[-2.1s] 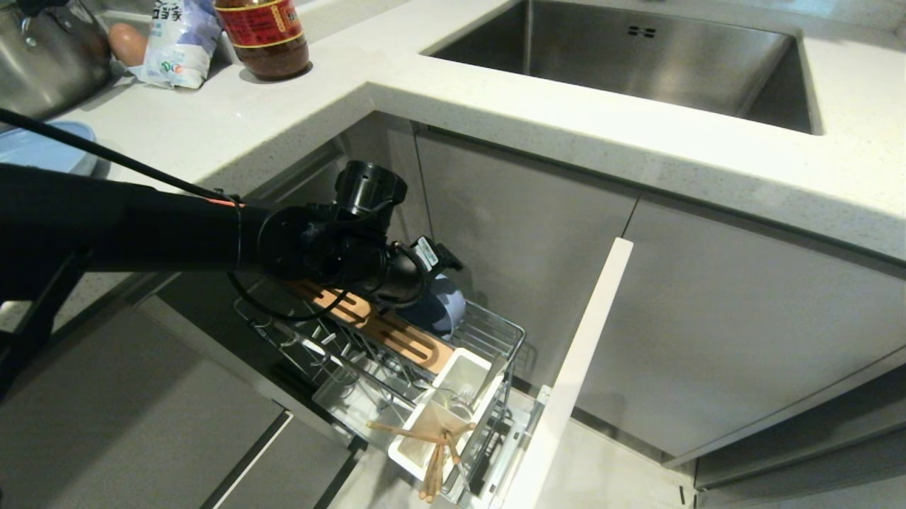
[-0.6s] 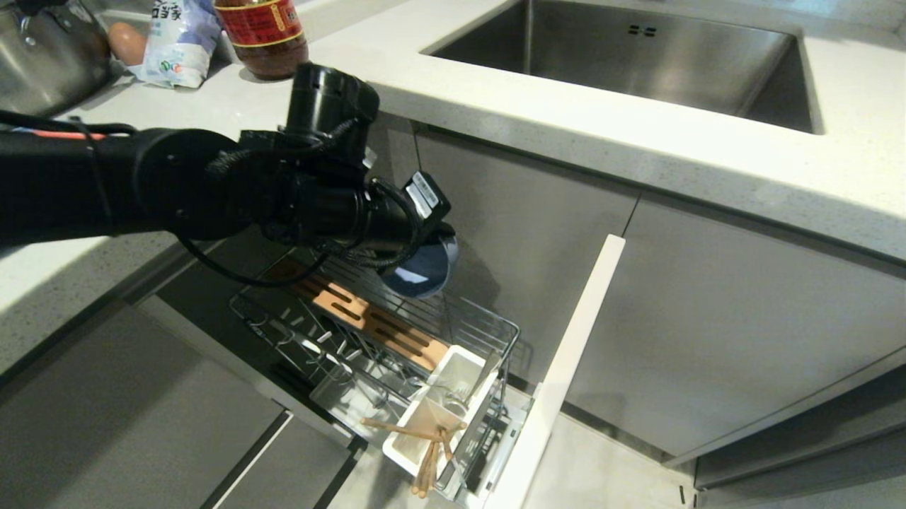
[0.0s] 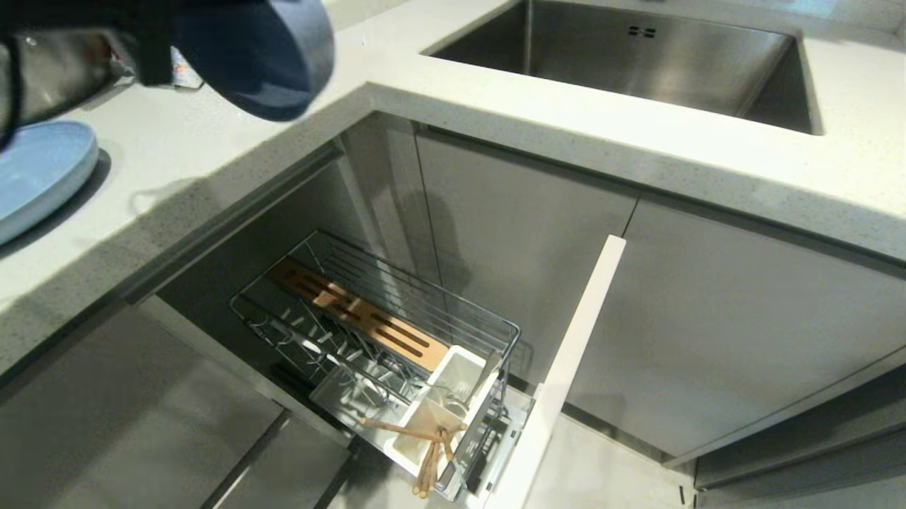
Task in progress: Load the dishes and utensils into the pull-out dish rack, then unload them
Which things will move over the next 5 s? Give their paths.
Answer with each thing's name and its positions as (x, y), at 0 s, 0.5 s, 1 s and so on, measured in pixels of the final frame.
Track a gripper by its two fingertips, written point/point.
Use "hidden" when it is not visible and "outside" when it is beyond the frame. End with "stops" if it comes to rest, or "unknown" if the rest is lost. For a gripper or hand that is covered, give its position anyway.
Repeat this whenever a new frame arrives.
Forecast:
blue bowl: (255, 48) hidden hidden hidden hidden hidden hidden (6, 189) (6, 189) (6, 189) hidden
robot's left gripper: outside outside outside outside outside outside outside outside outside (246, 129)/(247, 128) (383, 257)/(385, 256)

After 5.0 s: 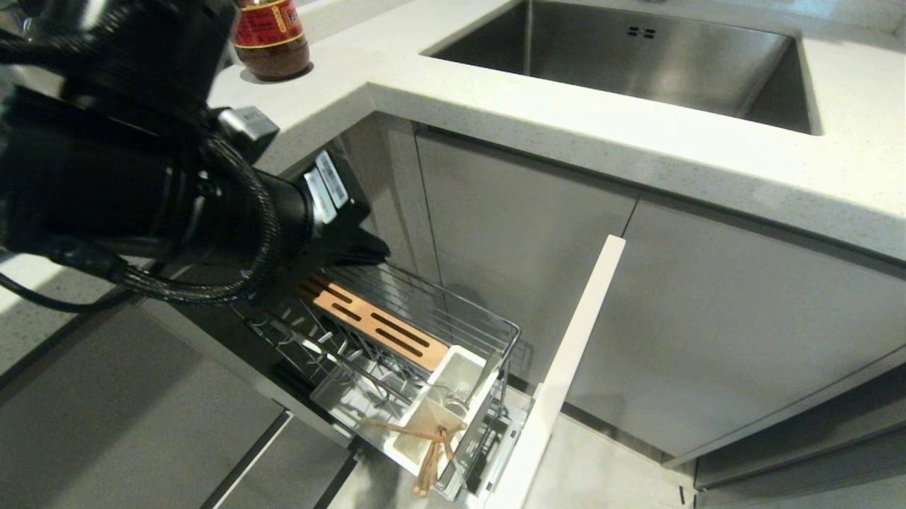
metal fork: (447, 397) (447, 397) (447, 397) (447, 397) (447, 397) (447, 397) (444, 395) (432, 375) (418, 349) (382, 317) (235, 145)
robot's left gripper: (383, 257)/(385, 256) (388, 349)/(412, 331) (384, 391)/(441, 351) (406, 410)/(471, 364) (404, 409)/(468, 362) (416, 405)/(461, 373) (436, 390)/(439, 388) (433, 383)/(436, 381) (403, 362)/(407, 360) (372, 331)/(376, 328) (235, 206)/(238, 200)

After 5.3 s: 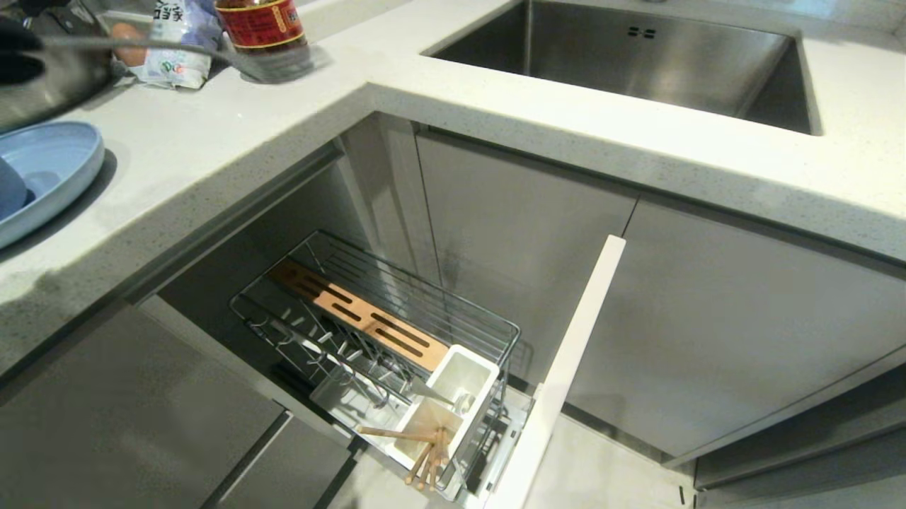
blue bowl: (6, 189) (6, 189) (6, 189) (6, 189) (6, 189) (6, 189) (12, 177) stops
robot's left gripper: (37, 58)/(37, 48) outside outside outside outside outside outside outside outside outside outside

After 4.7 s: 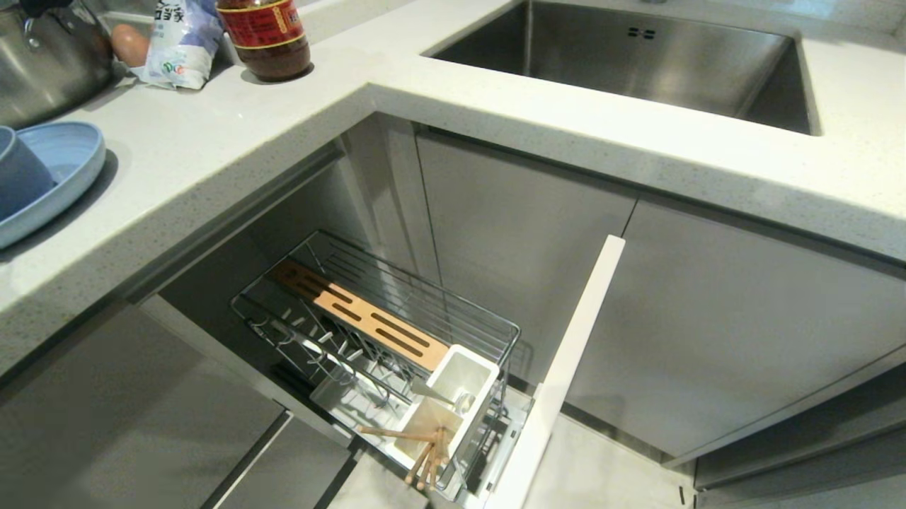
robot's left gripper: outside outside outside (201, 121)/(203, 120) (275, 302)/(284, 302) (262, 400)/(328, 414) (298, 440)/(381, 455) (304, 454)/(384, 471) (313, 454)/(393, 462) (335, 447)/(412, 444) (344, 451)/(404, 446)

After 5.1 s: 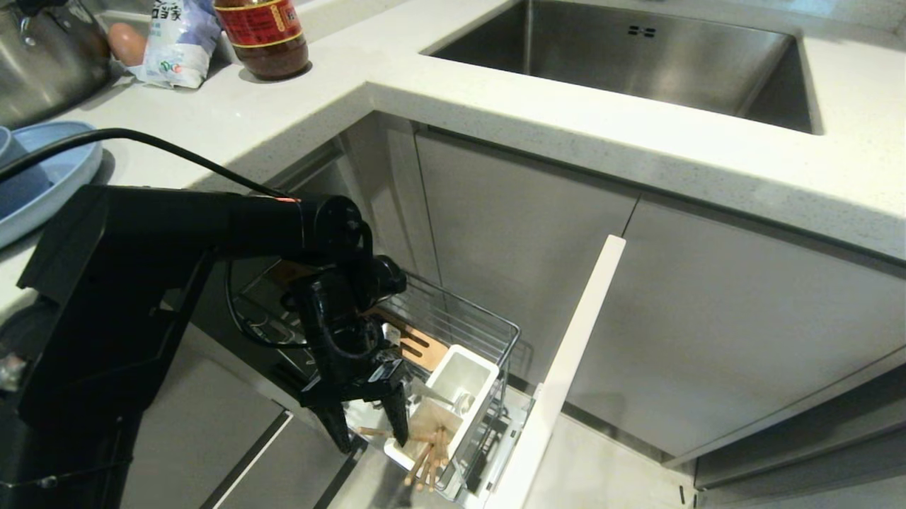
wooden chopstick: (398, 436) (402, 437) (395, 434) (376, 410) (334, 387) (207, 358) (134, 144) hidden hidden hidden hidden
robot's left gripper: (347, 452)/(400, 447) (386, 454)/(389, 453) (379, 452)/(382, 452) (351, 425)/(353, 425) (307, 409)/(309, 409) (140, 418)/(141, 420) outside outside outside outside outside

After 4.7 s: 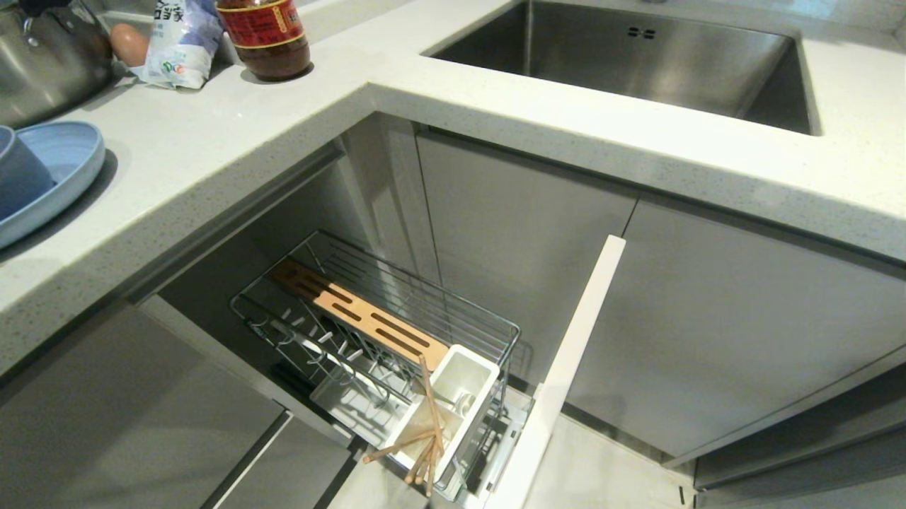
blue bowl: (14, 173) (14, 173) (17, 169) (24, 163) (26, 161) (26, 162) (35, 164) stops
robot's left gripper: outside outside outside outside outside outside outside outside outside outside (290, 284)/(301, 282)

